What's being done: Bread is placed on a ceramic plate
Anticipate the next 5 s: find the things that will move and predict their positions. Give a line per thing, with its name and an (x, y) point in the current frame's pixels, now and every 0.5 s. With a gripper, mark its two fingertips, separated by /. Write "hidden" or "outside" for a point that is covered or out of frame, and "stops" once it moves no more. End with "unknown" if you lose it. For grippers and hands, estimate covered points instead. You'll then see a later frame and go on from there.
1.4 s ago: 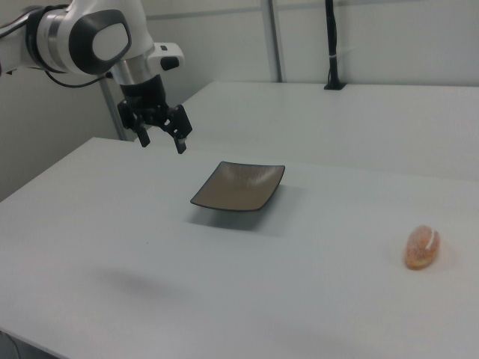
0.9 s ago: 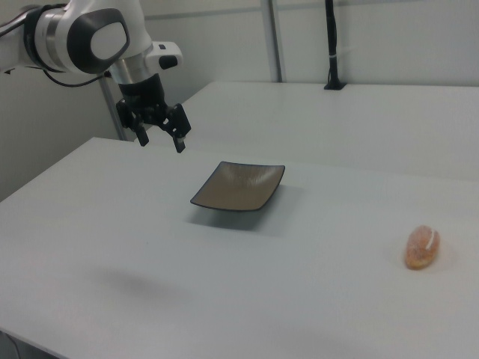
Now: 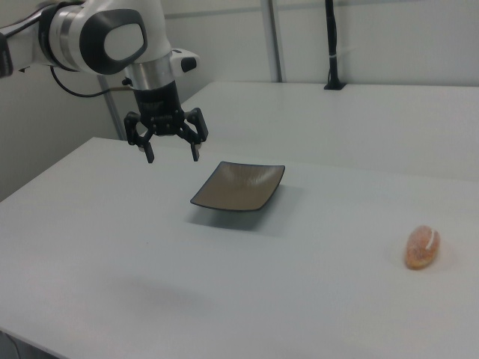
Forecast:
oval bread roll: (422, 248) (422, 248) (422, 248) (422, 248) (422, 248) (423, 247) (424, 245) (425, 244) (408, 226) (347, 167) (290, 137)
black robot gripper: (151, 162)/(196, 161) (187, 169)/(232, 167) (228, 176)/(272, 175) (285, 190)/(329, 190) (343, 204)/(386, 205) (384, 216)/(425, 219) (395, 225)/(427, 229) (406, 234)/(430, 239) (396, 223)/(413, 230) (335, 165)/(351, 171) (279, 135)/(294, 142)

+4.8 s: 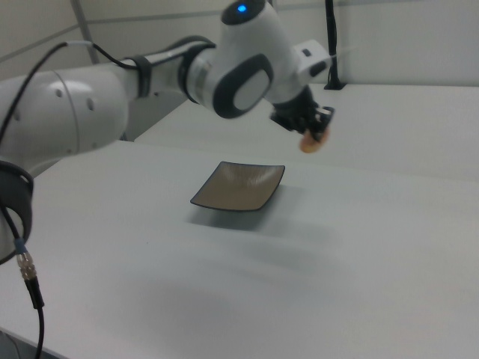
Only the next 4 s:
oval bread roll: (315, 137) (263, 137) (241, 150) (243, 171) (244, 187) stops
black robot gripper: (304, 135)/(320, 141) (252, 135)/(267, 143) (230, 148)/(245, 155) (232, 170)/(247, 176) (231, 183)/(248, 188) (221, 167)/(248, 171) (195, 153)/(224, 159) (164, 138)/(194, 149) (147, 131)/(177, 144)

